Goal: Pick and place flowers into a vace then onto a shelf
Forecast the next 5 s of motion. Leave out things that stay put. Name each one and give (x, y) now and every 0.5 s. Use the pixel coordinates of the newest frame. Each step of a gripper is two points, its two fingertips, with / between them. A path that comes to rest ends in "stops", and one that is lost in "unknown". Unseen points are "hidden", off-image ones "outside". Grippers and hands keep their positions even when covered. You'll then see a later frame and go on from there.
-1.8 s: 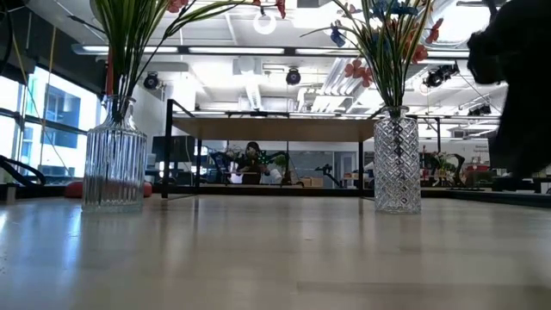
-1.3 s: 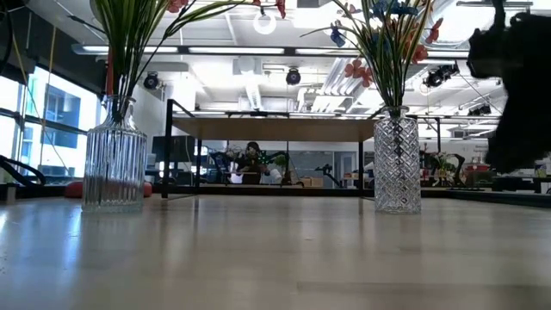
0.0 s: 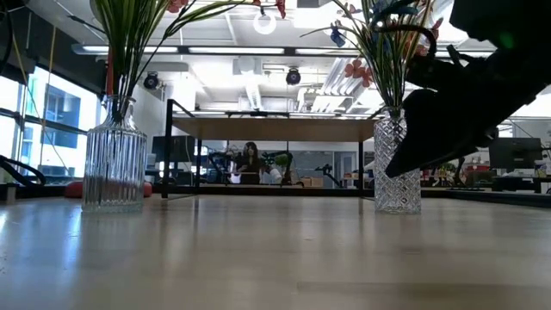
diamond-patterned glass flower vase: (397, 161) (392, 161) (387, 161) (383, 162) (374, 136) (365, 103) (355, 70) (341, 79) (331, 88) stops
robot's right gripper: (389, 175)/(411, 170) (374, 171)/(401, 165) (356, 185)/(384, 177) (354, 177)/(381, 169) (352, 170)/(374, 166) (328, 97)/(351, 97) (324, 78)/(344, 76) (309, 94)/(328, 94) (311, 102)/(330, 102) (316, 110)/(339, 107) (316, 108)/(342, 102)

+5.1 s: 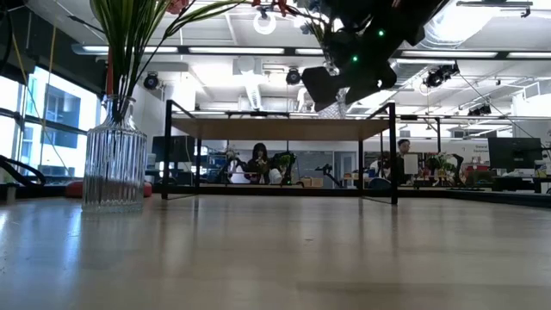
robot's left gripper: outside outside outside outside outside outside outside outside (3, 139)/outside (38, 139)/(22, 129) (45, 166)/(41, 168)
robot's right gripper: (316, 108)/(342, 102) (323, 114)/(349, 107) (331, 117)/(357, 113) (356, 101)/(381, 118) (394, 66)/(383, 105) (358, 102)/(363, 130) (360, 125)/(369, 139) (351, 133)/(364, 146) (338, 140)/(356, 156) (330, 142)/(355, 161) (320, 141)/(351, 161)

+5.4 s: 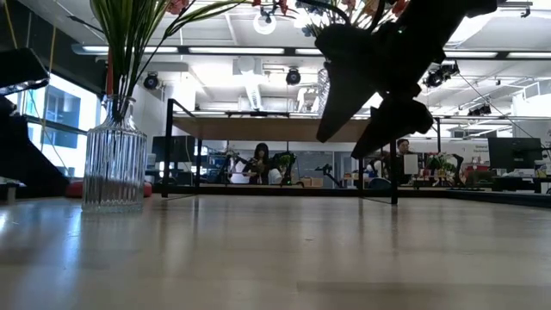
ribbed glass flower vase: (114, 158) (114, 158) (114, 158) (114, 158) (114, 158) (114, 158) (114, 158) (117, 158) (124, 158) (132, 159) (136, 160)
robot's left gripper: (54, 174)/(59, 176) (31, 192)/(40, 190) (47, 167)/(40, 167) (56, 159)/(52, 159) (43, 170)/(37, 170) (65, 152)/(63, 148) (77, 151)/(76, 150) (103, 153)/(119, 152) (112, 167)/(139, 164) (115, 185)/(148, 183) (116, 185)/(148, 184)

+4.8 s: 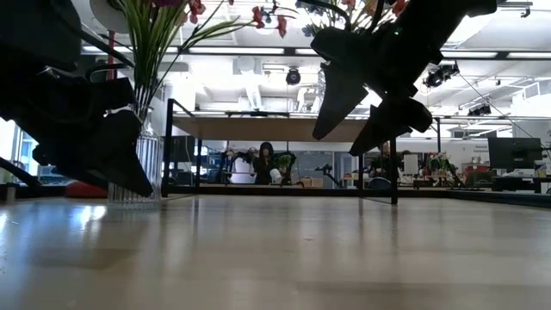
ribbed glass flower vase: (136, 160) (137, 160) (137, 160) (140, 158) (148, 152) (142, 155) (141, 154) (169, 45) (200, 14) (222, 40) (234, 69)
robot's left gripper: (116, 185)/(148, 185) (124, 175)/(156, 174) (131, 170)/(158, 169) (133, 169)/(160, 167) (145, 145)/(171, 144) (141, 149)/(168, 147) (141, 149)/(169, 143) (166, 41)/(189, 19) (198, 7)/outside (218, 37)/(238, 27) (228, 66)/(249, 60)
robot's right gripper: (316, 139)/(349, 156) (317, 140)/(350, 157) (325, 146)/(357, 161) (326, 147)/(358, 161) (327, 142)/(358, 157) (336, 140)/(366, 155) (344, 145)/(373, 159) (364, 139)/(394, 154) (371, 134)/(400, 151) (369, 133)/(398, 148) (373, 136)/(402, 150)

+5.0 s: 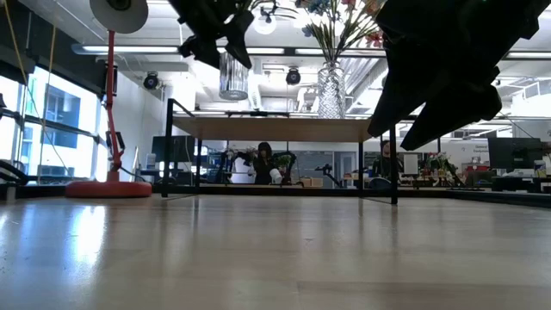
ribbed glass flower vase: (234, 69) (234, 79) (230, 89) stops
robot's left gripper: (228, 66)/(249, 60) (226, 82)/(247, 74) (223, 86)/(244, 81) (219, 98)/(241, 94) (221, 98)/(246, 91) (216, 95)/(240, 90) (212, 90)/(239, 82) (206, 73)/(231, 67) (187, 60)/(212, 50) (159, 56)/(181, 39) (153, 55)/(166, 12)
robot's right gripper: (373, 136)/(402, 150) (373, 138)/(402, 151) (372, 139)/(401, 152) (371, 141)/(401, 153) (375, 143)/(404, 155) (376, 144)/(405, 155) (377, 145)/(405, 155) (379, 146)/(407, 155) (382, 150)/(410, 157) (375, 147)/(403, 154) (372, 146)/(394, 153)

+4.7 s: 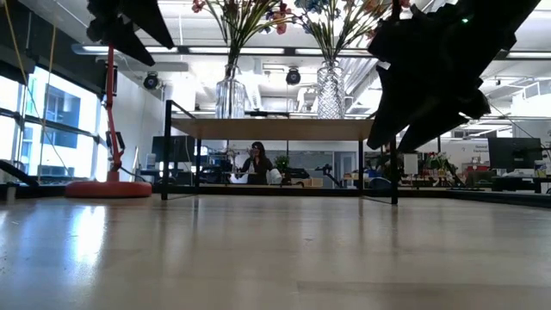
robot's left gripper: (152, 57)/(174, 38) (134, 60)/(140, 0) outside outside outside (124, 44)/outside (126, 46)/outside (125, 55)/outside (125, 55)/outside (128, 65)/(80, 8) (146, 85)/(127, 43)
robot's right gripper: (373, 148)/(400, 153) (365, 135)/(383, 147) outside/(306, 37) outside/(346, 3) outside/(396, 16) outside/(420, 29) outside outside/(426, 29) (466, 3)/(423, 53) (469, 44)/(430, 87) (438, 48)/(419, 82)

